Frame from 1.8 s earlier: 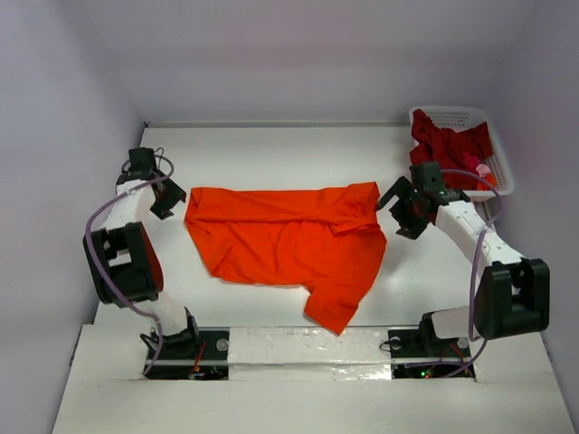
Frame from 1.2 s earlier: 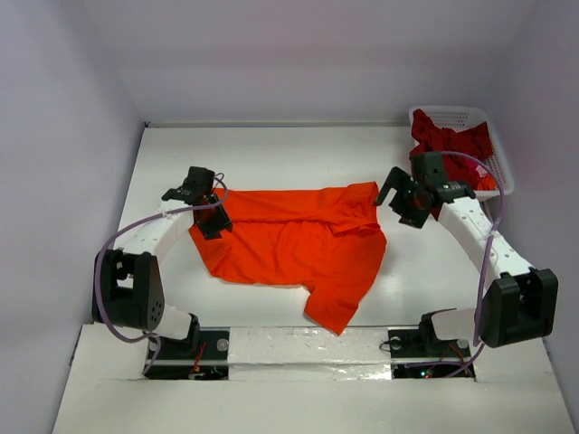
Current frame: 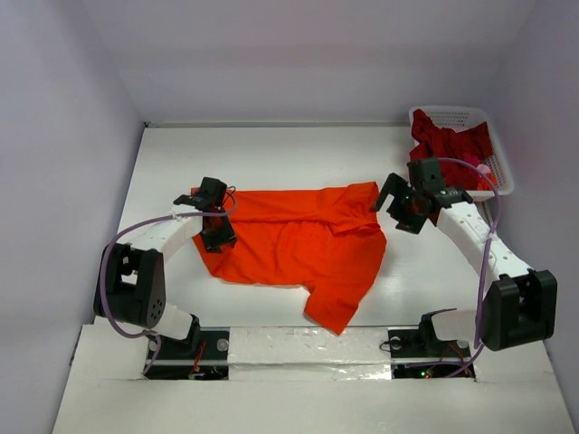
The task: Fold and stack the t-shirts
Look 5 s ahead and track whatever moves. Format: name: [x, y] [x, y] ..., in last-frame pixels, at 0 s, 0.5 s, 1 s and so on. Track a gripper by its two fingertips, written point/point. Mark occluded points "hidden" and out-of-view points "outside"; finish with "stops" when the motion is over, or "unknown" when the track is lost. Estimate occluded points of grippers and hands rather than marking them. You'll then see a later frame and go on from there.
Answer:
robot's left gripper: [222, 250]/[231, 246] [217, 237]/[228, 234] [215, 239]/[226, 238] [223, 245]/[234, 245] [221, 247]/[232, 247] [222, 246]/[228, 245] [224, 247]/[226, 247] [227, 246]/[229, 246] [226, 240]/[228, 239] [230, 239]/[232, 238] [229, 233]/[232, 233]
robot's right gripper: [371, 211]/[396, 226] [371, 210]/[395, 225] [370, 210]/[395, 226] [369, 211]/[394, 226] [370, 211]/[394, 226] [369, 211]/[394, 226] [367, 213]/[392, 227] [338, 273]/[365, 272] [346, 316]/[373, 317] [329, 311]/[354, 319] [329, 320]/[353, 327]

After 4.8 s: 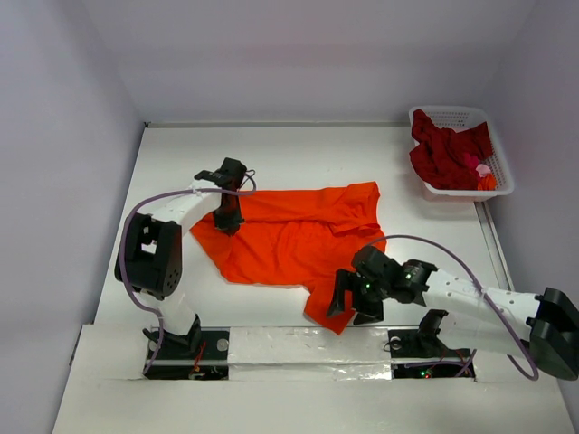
robot's left gripper: [230, 234]/[232, 233] [229, 232]/[231, 232] [225, 231]/[227, 230] [225, 231]/[227, 231] [225, 231]/[227, 231] [224, 231]/[226, 230] [223, 229]/[226, 229] [221, 229]/[223, 229] [219, 229]/[221, 228] [218, 229]/[221, 228] [214, 228]/[216, 227]
robot's right gripper: [327, 317]/[352, 324] [328, 330]/[353, 335] [328, 331]/[352, 335] [328, 330]/[352, 333] [327, 319]/[351, 322] [326, 319]/[350, 323] [324, 323]/[345, 326] [327, 324]/[341, 326] [333, 325]/[343, 327] [336, 326]/[339, 327] [340, 322]/[340, 322]

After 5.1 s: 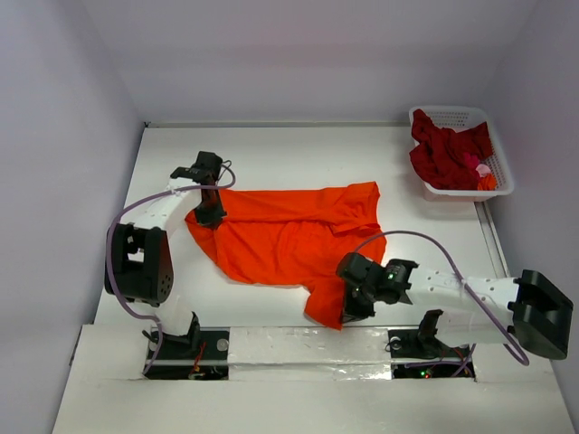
orange t-shirt: [295, 241] [295, 239] [296, 234] [296, 231] [293, 226] [290, 224] [289, 222] stops
robot's left gripper: [214, 228]/[216, 227] [212, 219]/[215, 219] [208, 206]/[210, 206] [201, 207]/[203, 206] [195, 205]/[197, 204] [194, 203]/[196, 202] [192, 203]/[194, 202] [186, 207]/[188, 205] [184, 208]/[185, 207] stops
robot's right gripper: [341, 321]/[341, 321] [348, 303]/[348, 303] [356, 277]/[356, 277] [363, 265]/[363, 265] [371, 254]/[371, 254] [376, 243]/[376, 243] [376, 232]/[376, 232] [375, 227]/[375, 227] [370, 221]/[370, 221] [367, 215]/[367, 215] [370, 210]/[370, 210]

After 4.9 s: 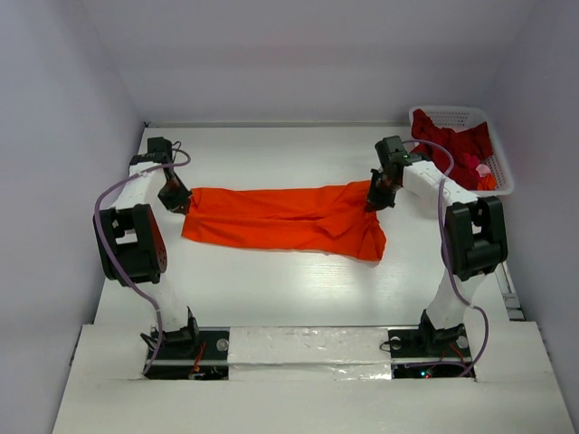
robot's left gripper: [185, 213]/[187, 211] [184, 212]/[186, 211] [182, 208]/[183, 207] [171, 213]/[183, 204] [159, 200]/[174, 187] [166, 207]/[181, 194] stops
robot's right gripper: [369, 210]/[369, 210] [371, 211]/[371, 211] [371, 208]/[371, 208] [365, 203]/[378, 207] [363, 188]/[384, 195] [335, 214]/[353, 217] [325, 216]/[341, 219] [321, 220]/[337, 223] [320, 226]/[336, 228] [320, 228]/[335, 230] [323, 222]/[330, 223]

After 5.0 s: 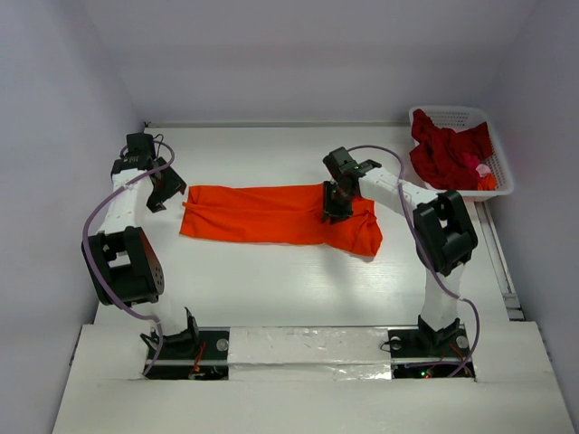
orange t-shirt: [286, 214] [286, 214] [286, 214] [286, 214] [289, 212] [291, 209] [291, 208] [291, 207] [295, 205] [305, 219] [301, 238]
robot's left gripper: [165, 206]/[181, 194] [165, 205]/[181, 193] [165, 205]/[181, 193] [165, 204]/[181, 192] [167, 205]/[182, 193] [198, 202]/[209, 195] [209, 211]/[220, 205] [217, 214]/[226, 209] [223, 220]/[231, 215] [246, 247]/[255, 244] [248, 280]/[259, 278]
robot's right gripper: [323, 222]/[330, 223] [326, 217]/[326, 217] [323, 209]/[323, 209] [330, 205]/[330, 205] [322, 189]/[344, 192] [342, 191]/[342, 191] [342, 208]/[342, 208] [339, 209]/[339, 209] [341, 188]/[341, 188] [342, 188]/[342, 188] [341, 182]/[341, 182]

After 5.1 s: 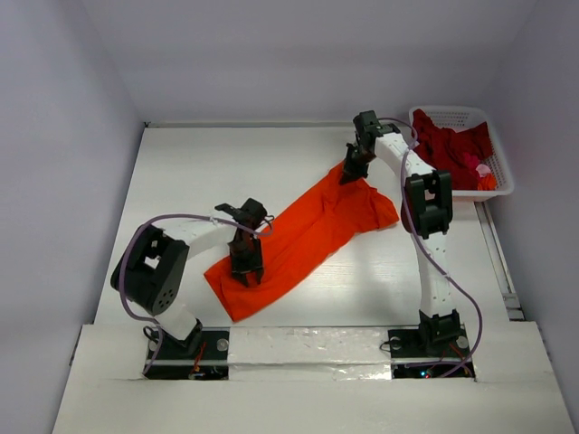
orange t-shirt: [300, 242] [300, 244] [300, 244] [300, 244] [300, 244] [299, 243] [275, 226] [269, 219] stops
robot's left gripper: [249, 284]/[259, 282] [263, 260]/[274, 259] [292, 211]/[296, 210] [324, 201]/[326, 201] [357, 204]/[359, 205] [351, 200]/[353, 200] [303, 167]/[304, 166] [281, 156]/[282, 155] [254, 110]/[256, 109] [228, 198]/[229, 197] [221, 206]/[223, 205]
robot's right gripper: [341, 184]/[341, 184] [341, 184]/[341, 184] [358, 162]/[358, 162] [379, 172]/[379, 172] [385, 192]/[385, 192] [392, 197]/[392, 197] [394, 209]/[394, 209] [392, 210]/[392, 210] [360, 224]/[360, 224] [306, 245]/[306, 245] [285, 265]/[285, 265]

